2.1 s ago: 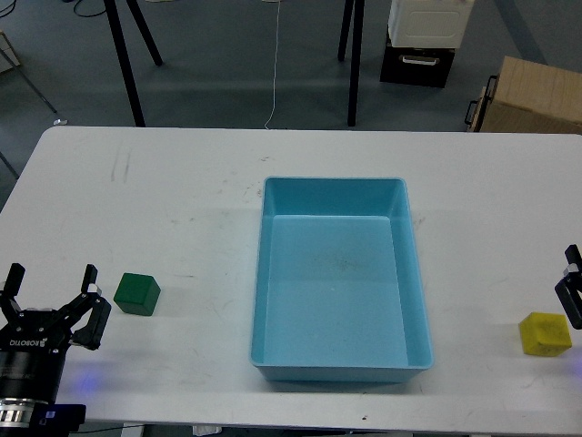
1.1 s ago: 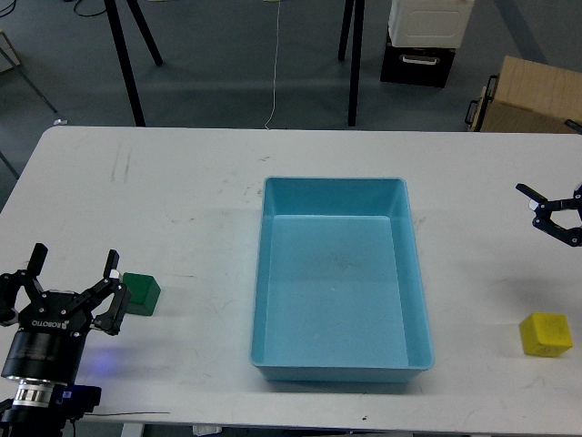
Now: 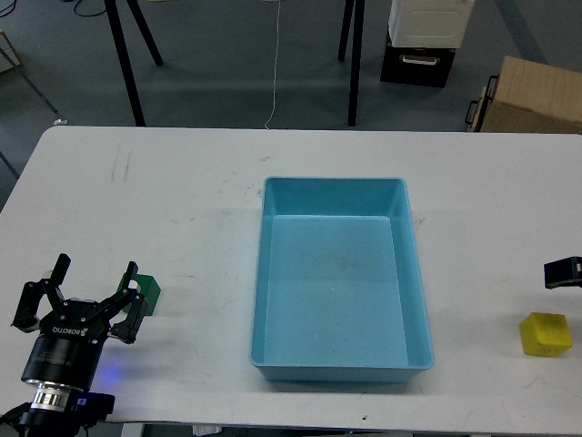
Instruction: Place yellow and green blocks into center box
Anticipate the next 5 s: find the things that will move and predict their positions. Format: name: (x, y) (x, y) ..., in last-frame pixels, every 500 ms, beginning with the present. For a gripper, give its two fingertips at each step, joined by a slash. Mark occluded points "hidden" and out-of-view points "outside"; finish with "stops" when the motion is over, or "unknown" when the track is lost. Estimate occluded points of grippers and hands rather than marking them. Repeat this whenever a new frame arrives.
yellow block: (545, 334) (545, 334) (545, 334) (534, 320) (442, 256) (354, 280) (337, 299) stops
left gripper: (65, 257)/(133, 264) (67, 263)/(135, 271) (68, 265)/(135, 272) (68, 266)/(135, 273) (68, 266)/(135, 273) (67, 266)/(134, 272) (68, 266)/(134, 273) (69, 265)/(135, 272) (69, 263)/(135, 270) (67, 262)/(133, 269) (49, 253)/(114, 258)
right gripper: (548, 280)/(547, 272) (541, 319)/(539, 311) (517, 332)/(516, 323) (513, 317)/(514, 309) (423, 254)/(426, 246) (335, 278)/(337, 269) (315, 277)/(315, 269) (372, 164)/(389, 151) (462, 21)/(503, 2) outside (580, 248)/(580, 241)

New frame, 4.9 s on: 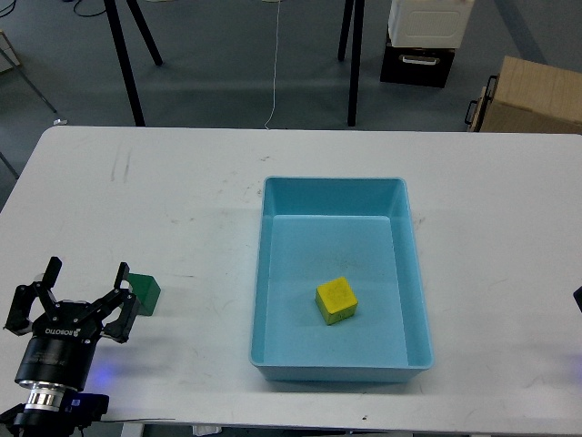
green block: (136, 294) (136, 294) (136, 294) (136, 294) (136, 294) (136, 294) (136, 294) (136, 294) (153, 265) (272, 207) (357, 256)
left gripper: (55, 259)/(125, 265) (0, 206)/(27, 205) (38, 103)/(40, 153) (195, 135)/(187, 180) (191, 232)/(191, 236) (172, 275)/(171, 279) (162, 283)/(161, 288) (160, 290)/(163, 297) (170, 263)/(168, 269) (284, 208)/(282, 217) (372, 261)/(369, 273)

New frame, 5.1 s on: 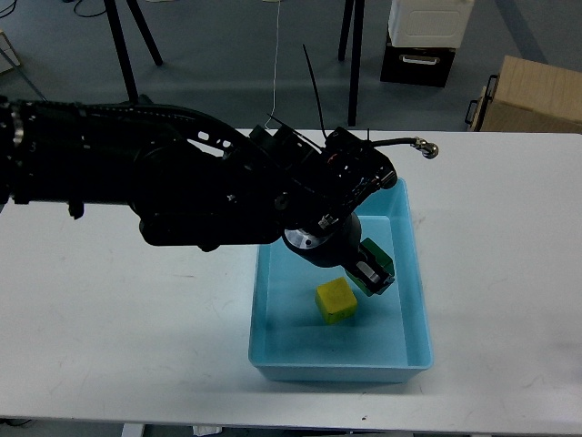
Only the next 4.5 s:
green block: (369, 267) (349, 260) (350, 277) (361, 304) (373, 329) (374, 333) (375, 337) stops
left gripper: (385, 272)/(382, 285) (365, 265)/(362, 276) (367, 281)/(364, 292) (370, 290)/(367, 300) (307, 240)/(318, 246) (179, 131)/(217, 135) (50, 23)/(115, 24) (10, 83)/(84, 91) (25, 203)/(100, 221) (59, 264)/(132, 280)
right gripper: outside outside outside outside outside outside outside outside (559, 245)/(580, 240) (557, 267)/(580, 262)

